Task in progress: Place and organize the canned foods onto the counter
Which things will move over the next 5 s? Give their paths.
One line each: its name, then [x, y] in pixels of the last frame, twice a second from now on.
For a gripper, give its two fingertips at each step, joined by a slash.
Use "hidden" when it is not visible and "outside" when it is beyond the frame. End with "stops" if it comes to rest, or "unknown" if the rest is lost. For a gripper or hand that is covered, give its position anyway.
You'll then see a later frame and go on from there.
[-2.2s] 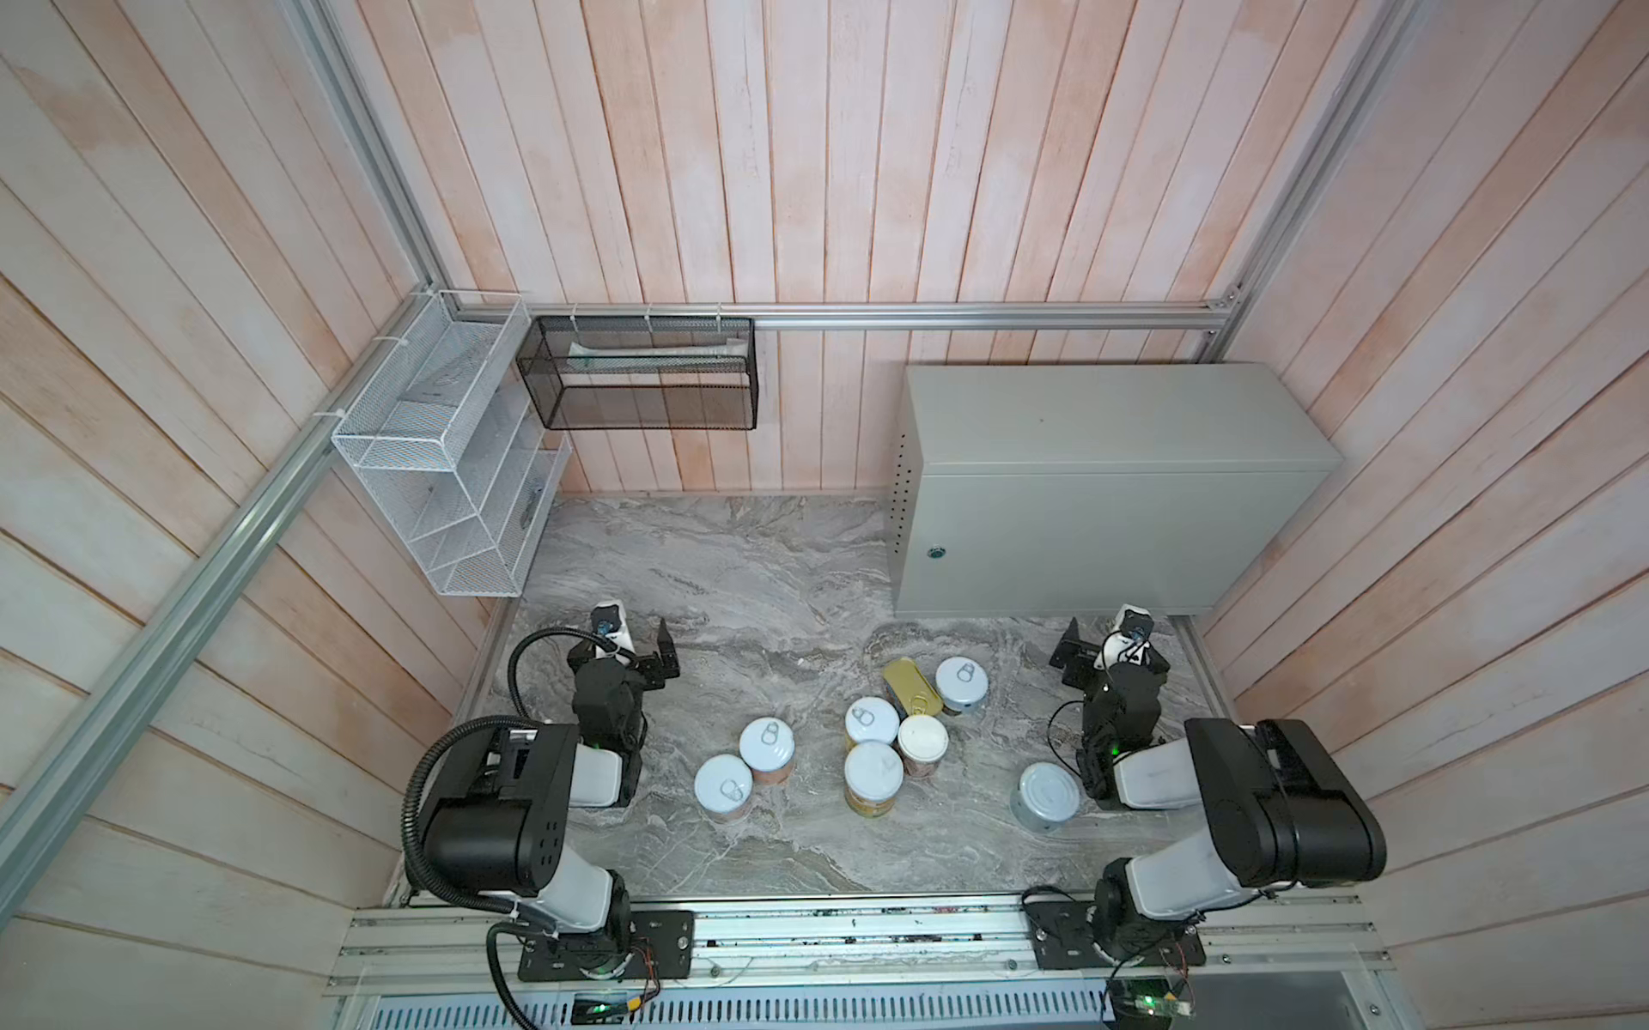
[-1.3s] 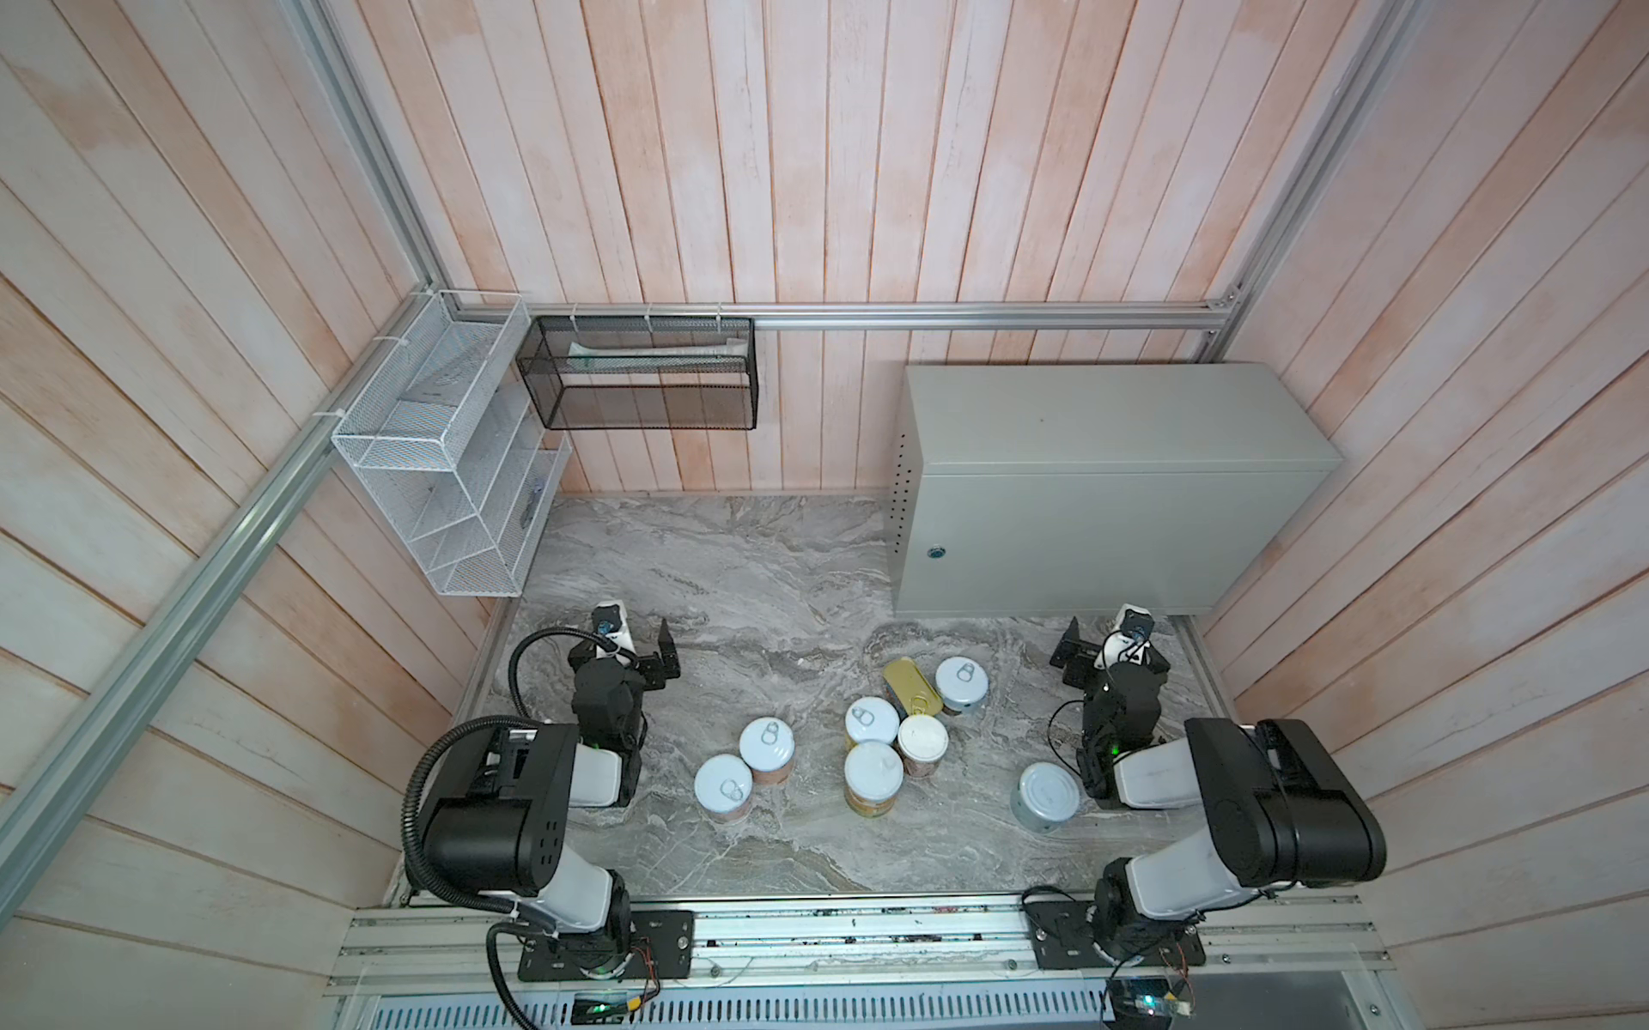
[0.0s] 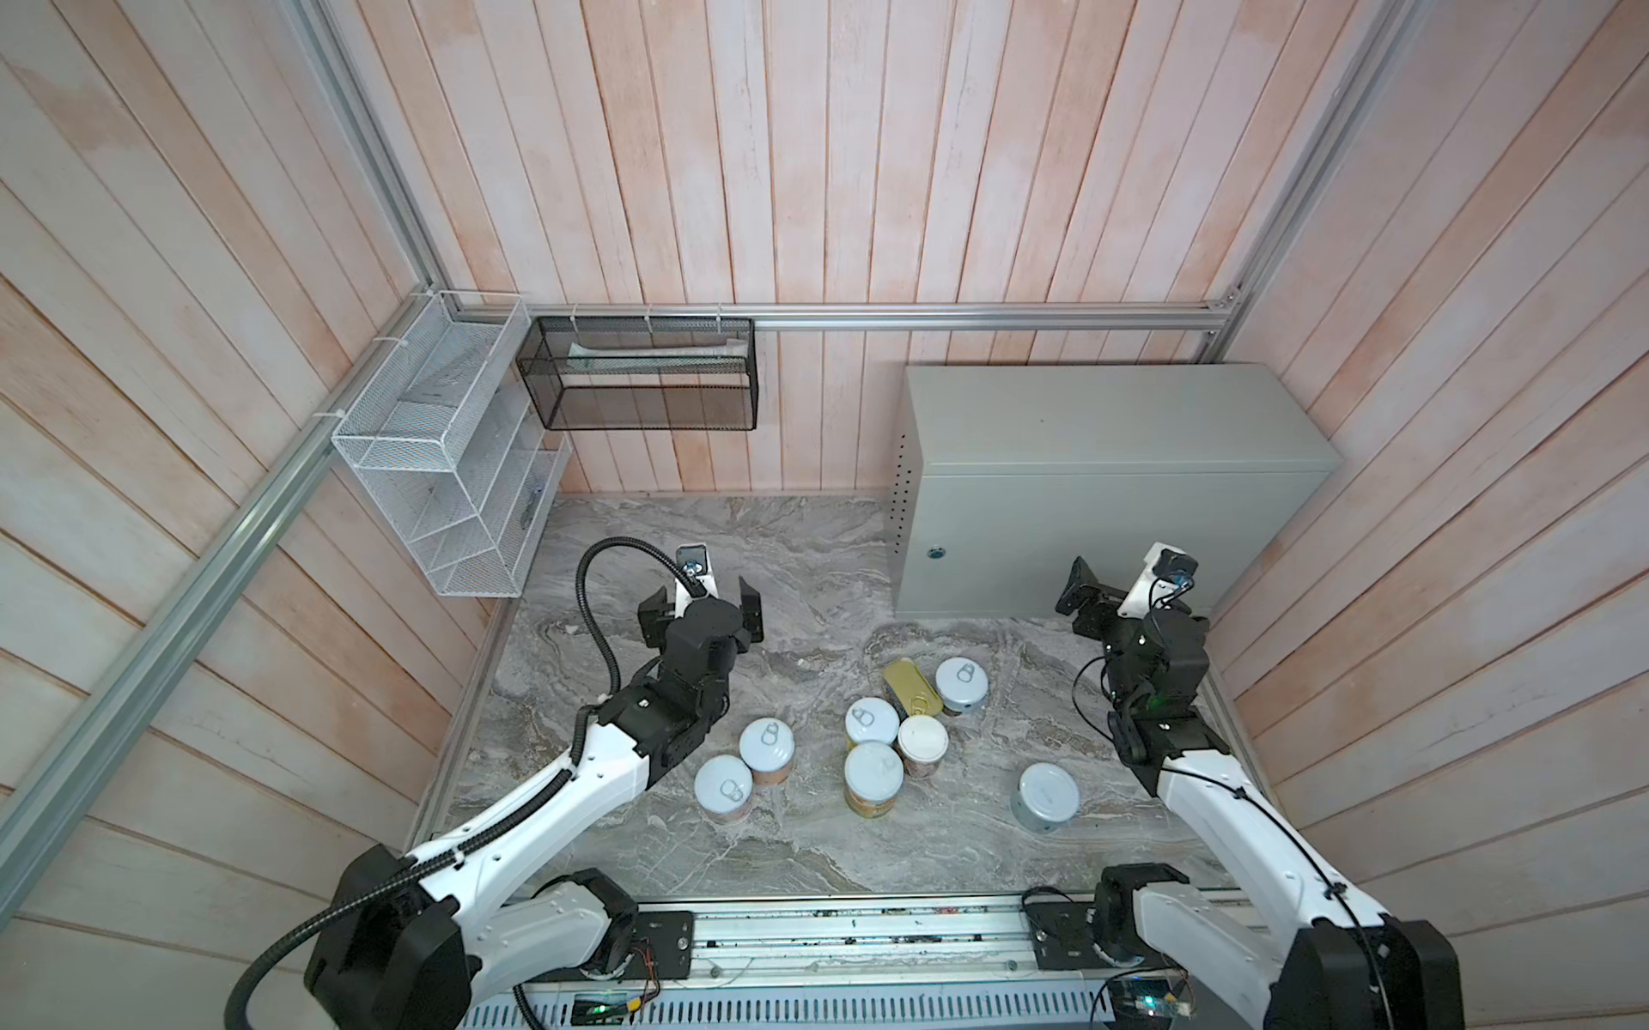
large yellow-orange can with white lid: [873, 778] [873, 778] [873, 778] hidden hidden hidden hidden hidden [853, 657] [862, 667] [871, 671]
robot's left gripper: [667, 589]/[739, 583] [718, 686]/[789, 695] [801, 710]/[866, 733] [832, 748]/[894, 782] [847, 753]/[902, 788] [856, 756]/[901, 785] [836, 723]/[883, 751] [812, 640]/[861, 660] [832, 628]/[880, 648] [838, 637]/[885, 656] [846, 644]/[892, 663]
robot's right gripper: [1079, 560]/[1147, 580] [1022, 584]/[1083, 592] [1017, 607]/[1076, 616] [1020, 626]/[1078, 636] [1019, 638]/[1076, 649] [1017, 638]/[1075, 649] [996, 643]/[1047, 643] [932, 684]/[977, 655] [897, 727]/[937, 677] [876, 719]/[914, 664] [855, 702]/[890, 647]

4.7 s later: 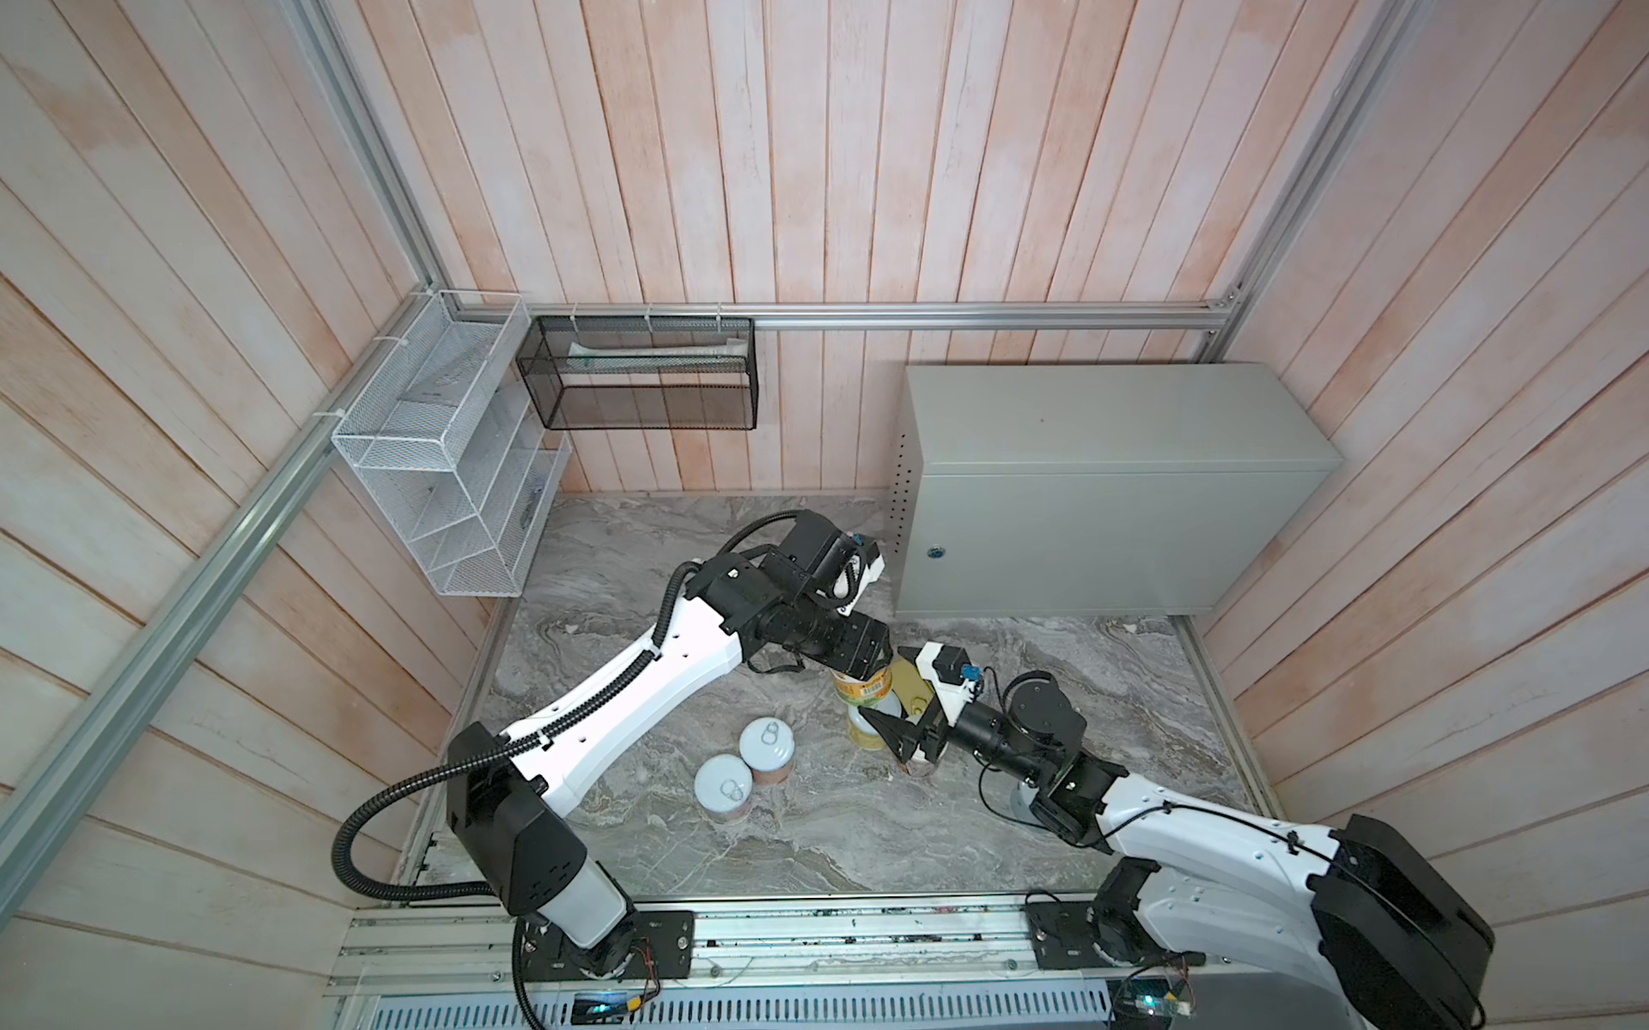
large yellow-orange can with white lid: [866, 669] [875, 672] [877, 670] [878, 667] [880, 662] [914, 614] [1036, 507] [1143, 447] [1212, 440] [1242, 427] [1264, 411]
robot's left gripper: [841, 640]/[888, 659] [850, 646]/[896, 665] [852, 646]/[898, 665] [849, 645]/[895, 662] [836, 623]/[896, 636] [771, 613]/[836, 621] [755, 622]/[820, 630] [760, 624]/[823, 637] [761, 625]/[824, 639] [761, 632]/[822, 648] [763, 641]/[824, 658]
robot's right gripper: [861, 708]/[898, 652] [852, 695]/[885, 643] [853, 688]/[882, 643] [850, 685]/[877, 642] [854, 681]/[884, 644] [879, 643]/[917, 612] [1005, 511]/[1061, 495] [1108, 439]/[1177, 436] [1185, 434]/[1254, 441] [1234, 423]/[1299, 439] [1238, 397]/[1298, 414]

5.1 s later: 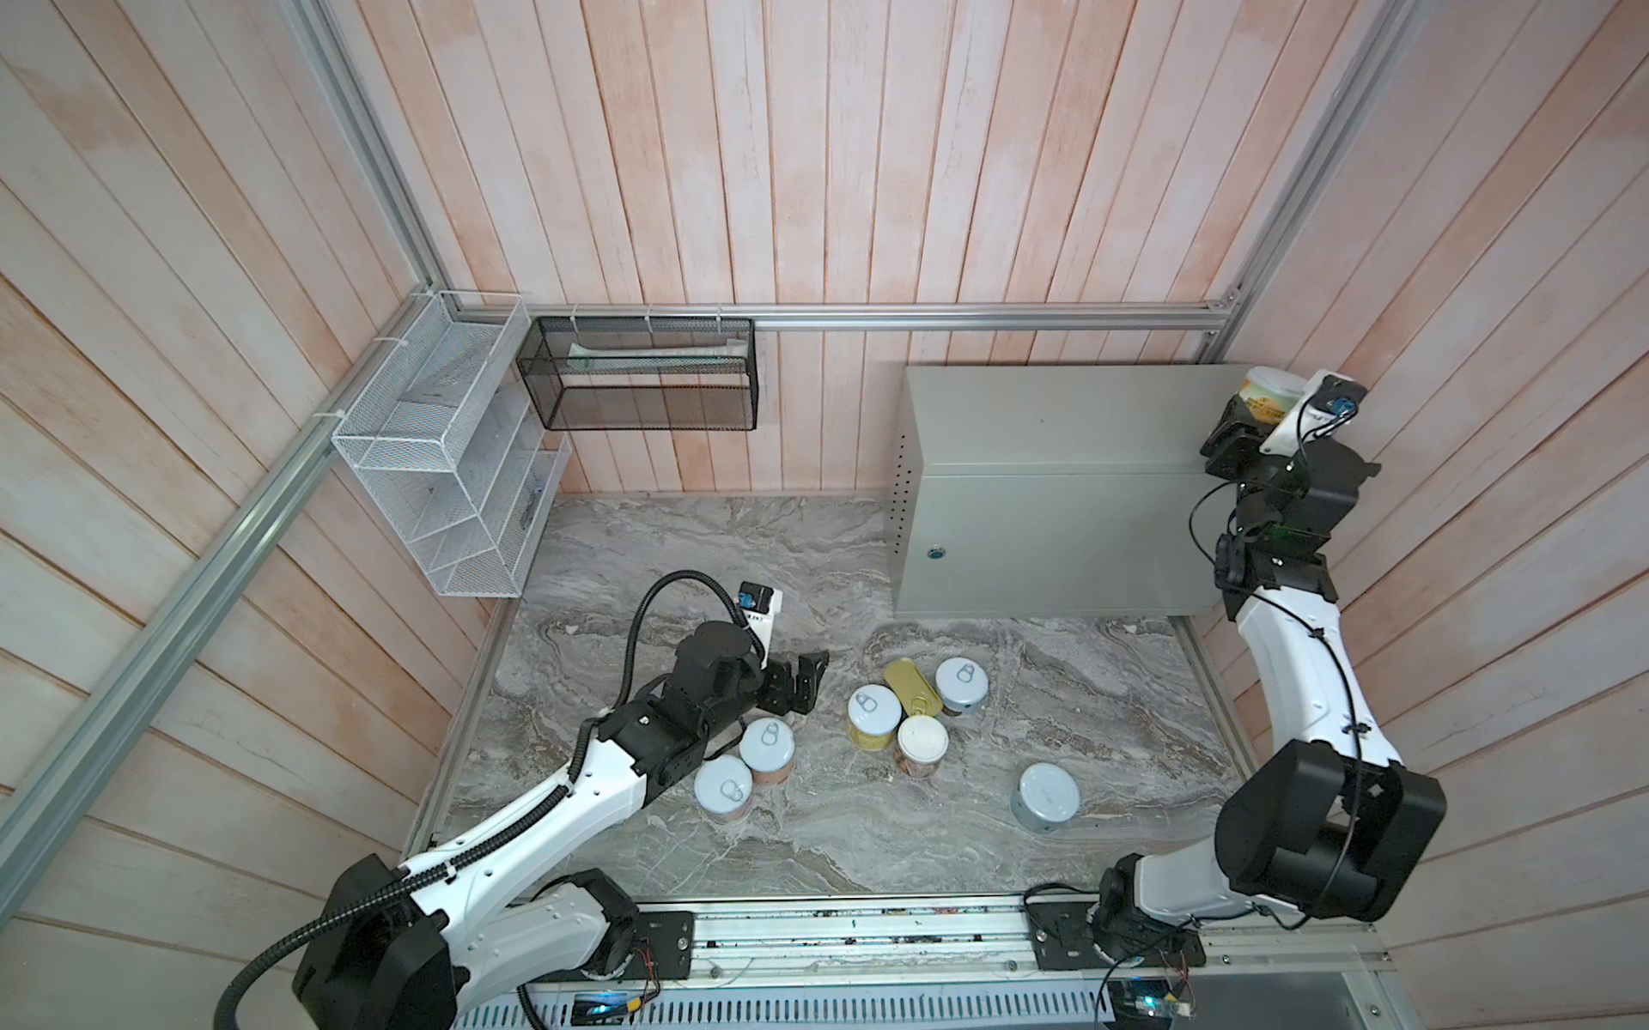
large yellow-orange can with white lid: [1262, 409] [1231, 400] [1211, 393] [1210, 388] stops
robot's left gripper: [765, 640]/[826, 658] [770, 640]/[830, 656] [771, 655]/[830, 671] [774, 653]/[832, 669] [774, 653]/[832, 669] [774, 652]/[832, 668] [795, 654]/[855, 674] [768, 702]/[830, 720] [711, 748]/[780, 754] [694, 776]/[764, 774] [691, 790]/[762, 786]
robot's right gripper: [1234, 397]/[1293, 414] [1222, 383]/[1280, 398] [1164, 381]/[1224, 387] [1190, 368]/[1252, 380] [1196, 355]/[1279, 376] [1239, 433]/[1326, 471] [1154, 521]/[1233, 550] [1032, 596]/[1098, 605] [1010, 620]/[1070, 628] [985, 617]/[1041, 619] [987, 612]/[1045, 612]

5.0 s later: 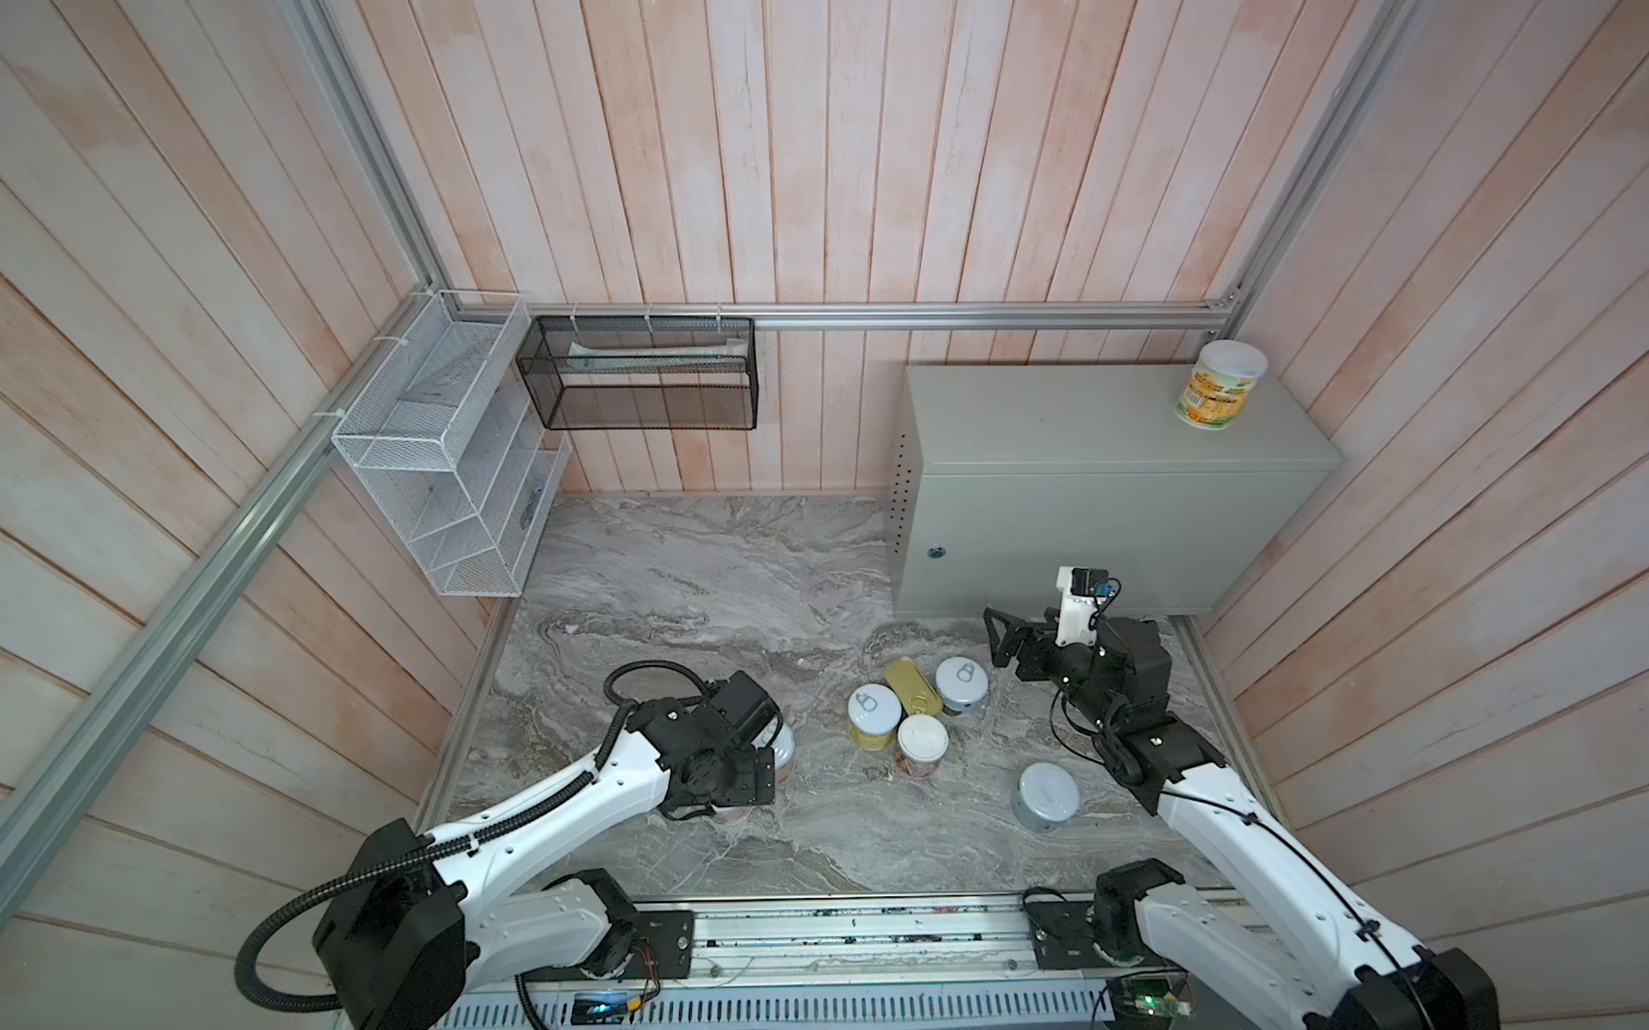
pink can with pull tab: hidden hidden hidden [781, 747] [803, 728] [816, 699] [834, 686] [859, 688] [884, 690] [894, 695] [897, 695]
small orange can with pull tab: [768, 749] [770, 747] [779, 737] [801, 708] hidden hidden hidden hidden [814, 688] stops
robot's left gripper: [691, 790]/[762, 786] [697, 788]/[761, 787] [714, 775]/[764, 780] [755, 736]/[803, 745] [785, 717]/[832, 728] [797, 689]/[843, 699] [825, 661]/[872, 675] [858, 671]/[903, 690] [869, 674]/[914, 693] stops
robot's right gripper: [987, 612]/[1045, 612] [991, 610]/[1047, 609] [987, 614]/[1045, 612] [967, 641]/[1019, 633] [933, 686]/[980, 661] [912, 711]/[958, 675] [894, 727]/[937, 681] [884, 727]/[925, 673] [878, 719]/[919, 665] stops

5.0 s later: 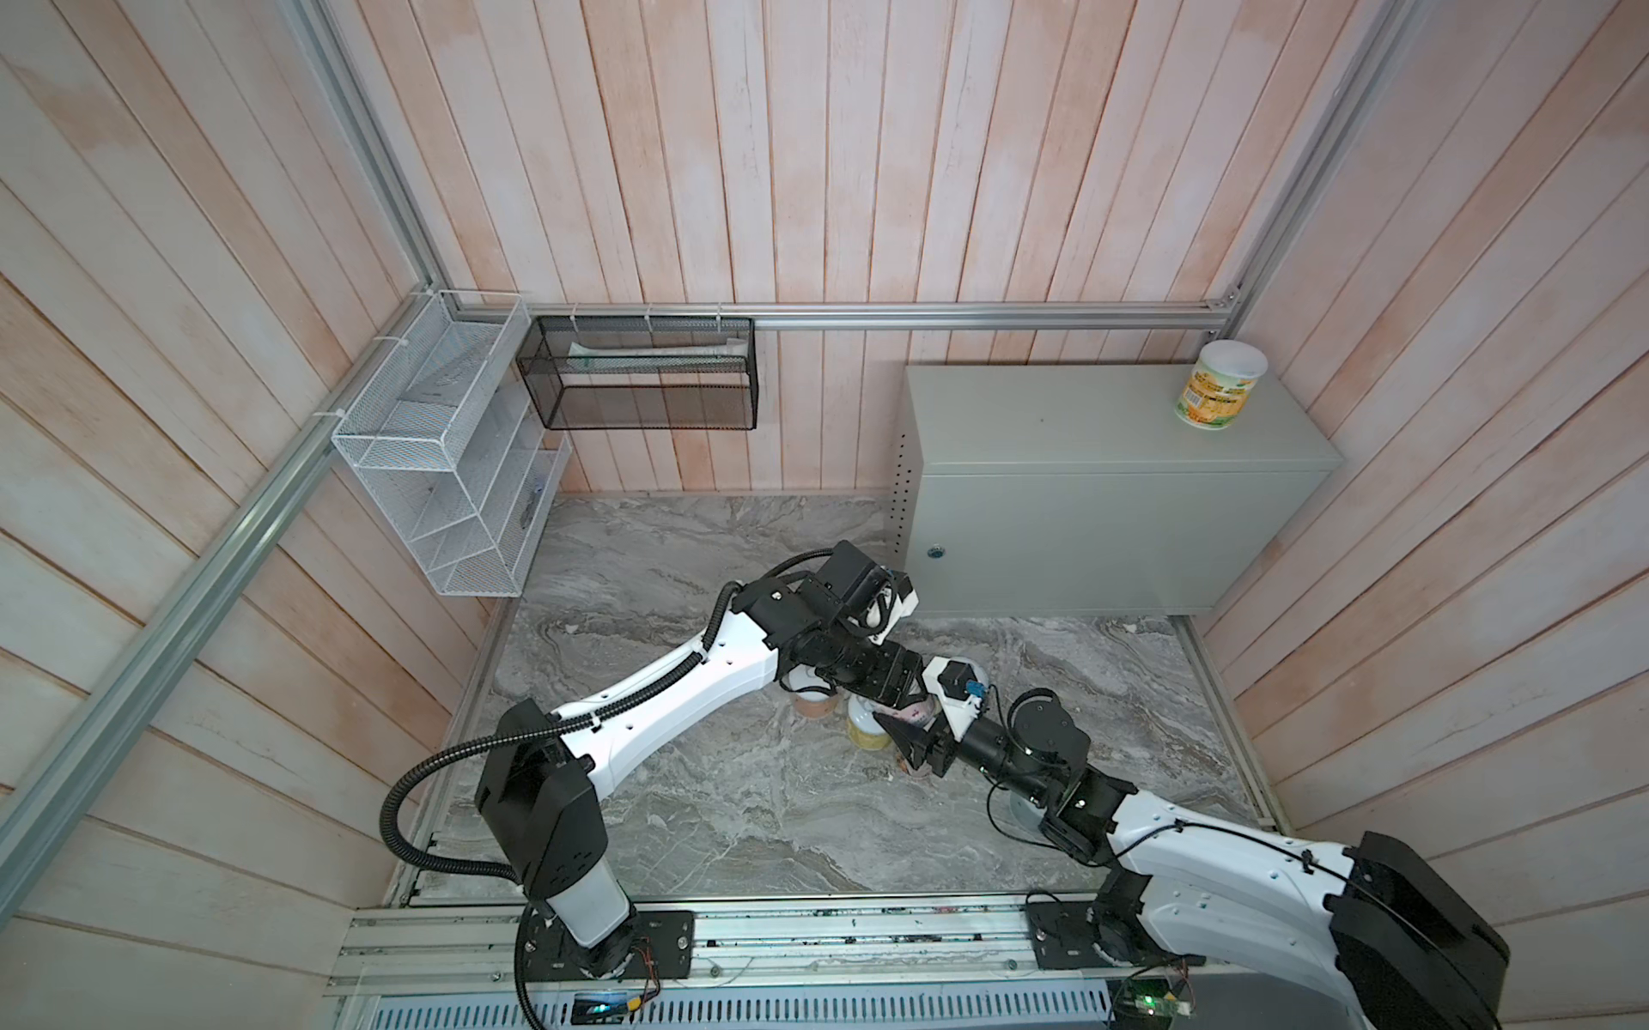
pink can with pull tab: [897, 695] [917, 688] [959, 669] [1001, 651] [1076, 603] [1156, 548] [1199, 508] [1221, 492] [1224, 471] [1232, 445] [1214, 443]
robot's left gripper: [880, 680]/[926, 697] [871, 673]/[929, 688] [842, 650]/[899, 657] [819, 652]/[876, 657] [821, 646]/[876, 653] [819, 649]/[874, 660] [831, 653]/[883, 666] [839, 646]/[891, 659] [839, 640]/[892, 651] stops
robot's right gripper: [877, 711]/[909, 670] [887, 703]/[921, 667] [908, 682]/[949, 656] [951, 660]/[998, 644] [1071, 583]/[1136, 580] [1133, 521]/[1203, 527] [1158, 502]/[1223, 511] [1183, 482]/[1249, 490] [1186, 462]/[1248, 470] [1191, 438]/[1253, 443] [1180, 432]/[1237, 438]

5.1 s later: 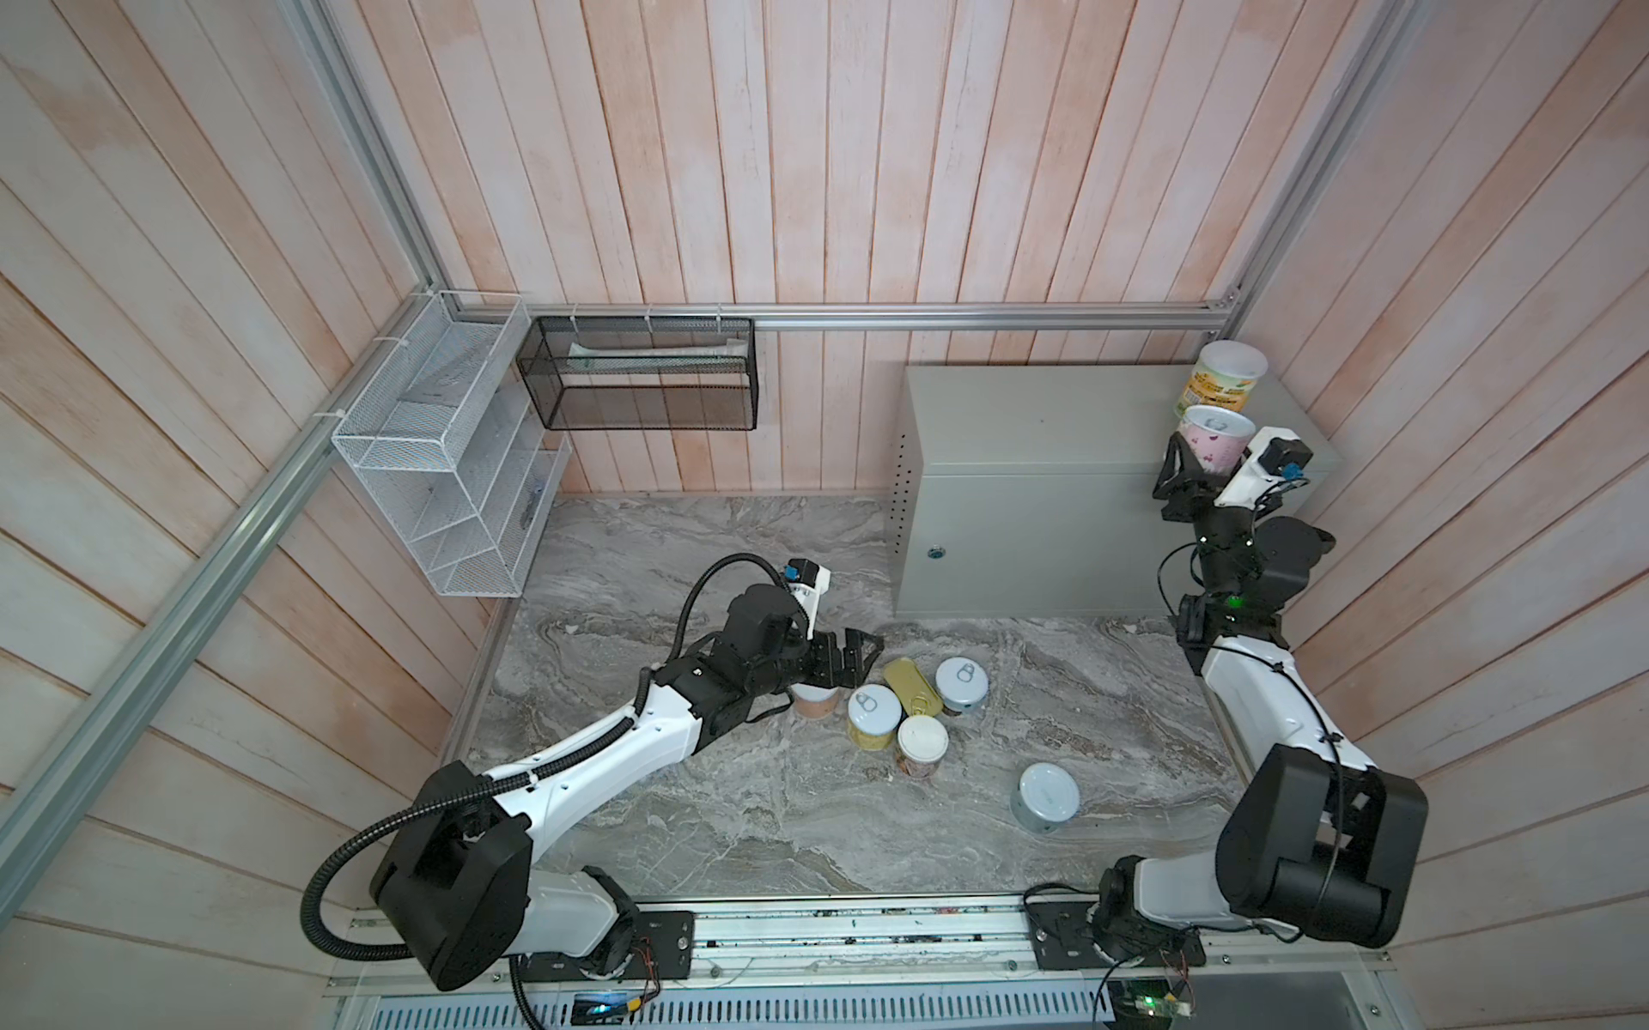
robot's left gripper: [827, 638]/[882, 644] [822, 638]/[876, 643] [825, 636]/[878, 639] [829, 631]/[881, 633] [824, 624]/[877, 627] [802, 615]/[858, 623] [788, 629]/[846, 641] [777, 642]/[834, 658] [768, 647]/[825, 665] stops
robot's right gripper: [1176, 435]/[1232, 440] [1172, 423]/[1227, 428] [1178, 404]/[1233, 409] [1176, 396]/[1247, 403] [1170, 414]/[1242, 424] [1176, 460]/[1249, 476] [1104, 527]/[1170, 541] [996, 666]/[1056, 682] [997, 724]/[1058, 748] [1005, 765]/[1069, 792] [1021, 774]/[1088, 801]

